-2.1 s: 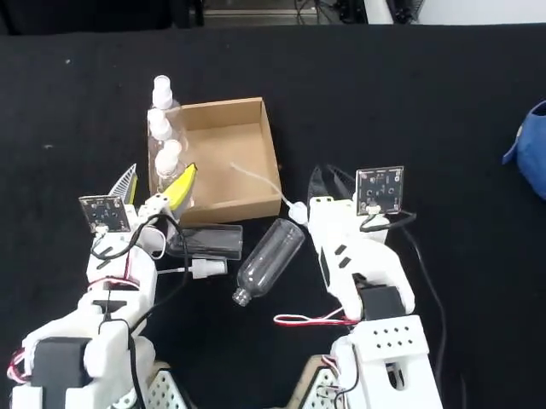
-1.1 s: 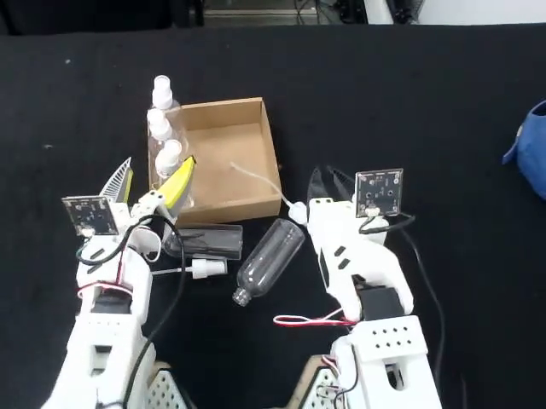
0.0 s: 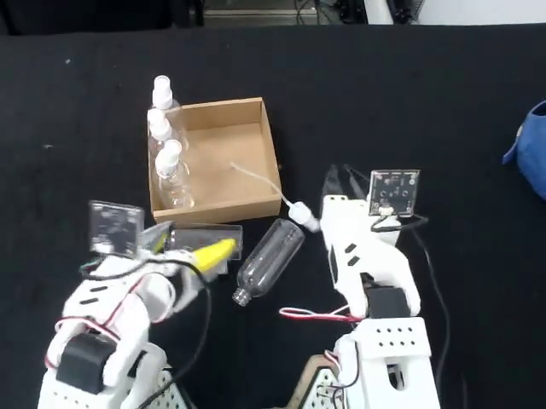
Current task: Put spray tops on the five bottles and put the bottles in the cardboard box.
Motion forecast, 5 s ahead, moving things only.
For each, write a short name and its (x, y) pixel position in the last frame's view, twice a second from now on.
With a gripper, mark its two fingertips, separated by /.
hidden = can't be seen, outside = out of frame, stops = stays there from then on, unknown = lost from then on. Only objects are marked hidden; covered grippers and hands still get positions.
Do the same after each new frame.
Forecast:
clear plastic bottle: (270, 261) (270, 261) (270, 261) (269, 262) (257, 280) (237, 309) (232, 315) (224, 312) (205, 300) (147, 271) (76, 265)
left gripper: (171, 222)/(235, 243) (241, 247)/(282, 286) (249, 236)/(308, 280) (252, 242)/(297, 276) (248, 261)/(277, 290) (235, 286)/(253, 318) (230, 292)/(248, 327) (221, 294)/(241, 332) (197, 283)/(220, 318) (139, 257)/(173, 282) (56, 256)/(98, 258)
right gripper: (333, 165)/(345, 164) (352, 165)/(363, 164) stops

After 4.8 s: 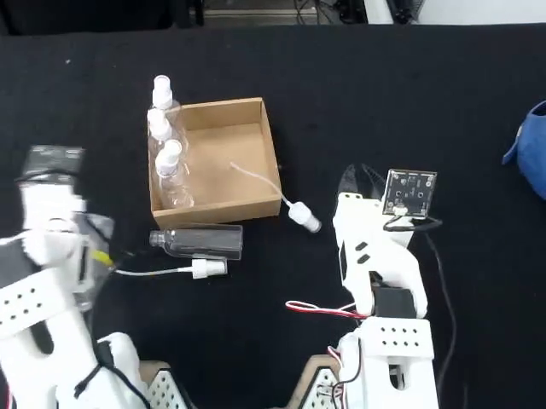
clear plastic bottle: (85, 262) (61, 269) (59, 269) (61, 272) (67, 276) (80, 285) (105, 296) (118, 296) (116, 291) (116, 287) (120, 286)
left gripper: (68, 250)/(113, 264) (38, 266)/(75, 250) (14, 262)/(63, 223) (3, 266)/(45, 221) (1, 275)/(25, 235) (0, 289)/(26, 258) (9, 310)/(58, 294) (14, 318)/(66, 309) (20, 313)/(70, 308) (38, 306)/(89, 306) (60, 299)/(114, 305)

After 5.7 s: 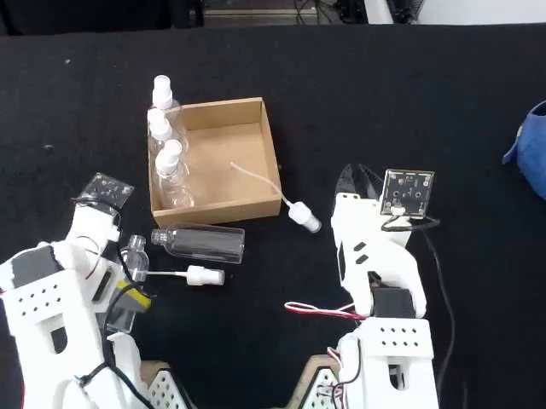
clear plastic bottle: (125, 285) (123, 284) (108, 267) (109, 223) (169, 182) (275, 174) (337, 196) (361, 228) (380, 253) (379, 250) (387, 247)
left gripper: (90, 288)/(150, 305) (99, 291)/(144, 304) (85, 274)/(128, 288) (83, 239)/(127, 252) (135, 203)/(182, 219) (242, 190)/(285, 213) (298, 198)/(341, 224) (309, 212)/(356, 239) (312, 226)/(363, 254) (285, 242)/(334, 273) (267, 253)/(315, 287)
right gripper: (349, 164)/(360, 164) (349, 164)/(360, 164) (349, 164)/(360, 164) (353, 164)/(364, 164) (371, 161)/(382, 162) (446, 185)/(457, 186) (487, 212)/(500, 215) (482, 229)/(499, 234) (466, 241)/(488, 249) (405, 230)/(434, 251) (373, 230)/(410, 251)

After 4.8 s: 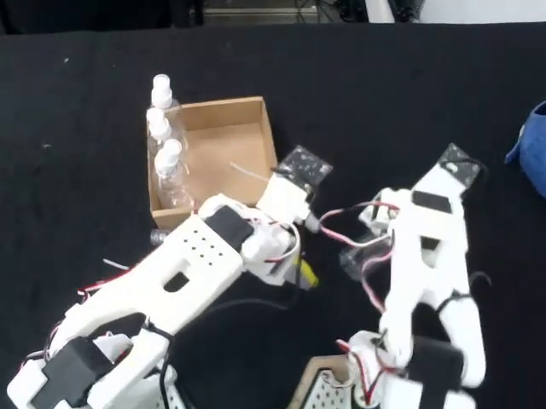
clear plastic bottle: (379, 248) (399, 245) (405, 250) (407, 256) (409, 262) (415, 264) (419, 264) (422, 264) (433, 265) (437, 263) (441, 270)
right gripper: (369, 223)/(401, 251) (380, 240)/(424, 251) (385, 252)/(428, 251) (388, 263)/(428, 250) (391, 274)/(428, 249) (397, 274)/(431, 251) (402, 274)/(435, 254) (404, 274)/(439, 257) (414, 278)/(453, 261) (425, 288)/(465, 268) (436, 296)/(476, 273)

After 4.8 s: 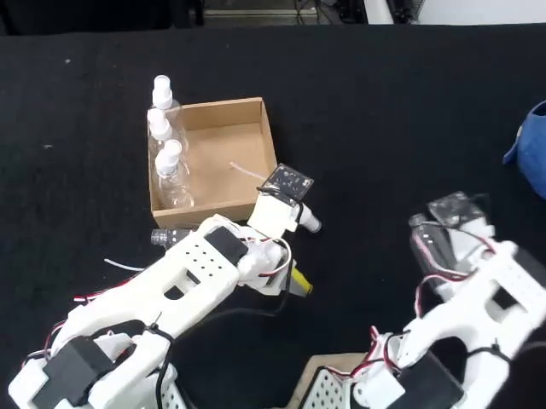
clear plastic bottle: (437, 259) (446, 285) (450, 288) (439, 285) (447, 236) (426, 189) (404, 165) (423, 173) (441, 181) (477, 193) (498, 210)
left gripper: (262, 258)/(311, 290) (262, 258)/(311, 290) (262, 258)/(311, 290) (262, 258)/(311, 290) (260, 259)/(309, 292) (243, 257)/(289, 293) (216, 251)/(261, 283) (206, 242)/(255, 272) (196, 234)/(248, 260) (242, 224)/(288, 257) (289, 210)/(327, 243)
right gripper: (437, 292)/(474, 268) (435, 302)/(478, 279) (431, 296)/(467, 278) (423, 296)/(458, 276) (431, 247)/(469, 237) (403, 194)/(447, 195) (373, 171)/(422, 179) (393, 177)/(439, 190) (413, 182)/(456, 200) (446, 192)/(487, 217) (468, 207)/(503, 234)

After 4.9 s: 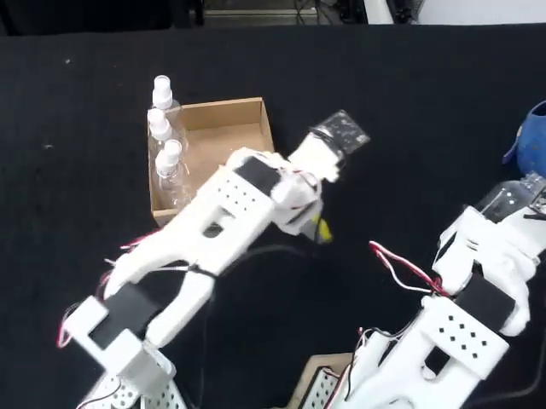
clear plastic bottle: (498, 210) (498, 210) (488, 207) (484, 205) stops
white spray top with tube: hidden (279, 193) (280, 190) (287, 197) (288, 197) hidden hidden hidden hidden (322, 228) hidden
left gripper: (288, 208)/(329, 240) (290, 216)/(317, 255) (291, 224)/(309, 264) (296, 235)/(308, 275) (281, 226)/(311, 262) (274, 223)/(323, 247) (272, 233)/(323, 260) (277, 226)/(334, 249) (281, 232)/(334, 257) (285, 248)/(327, 279) (294, 257)/(322, 282)
right gripper: (468, 207)/(503, 234) (468, 207)/(503, 234) (458, 205)/(494, 231) (453, 204)/(491, 229) stops

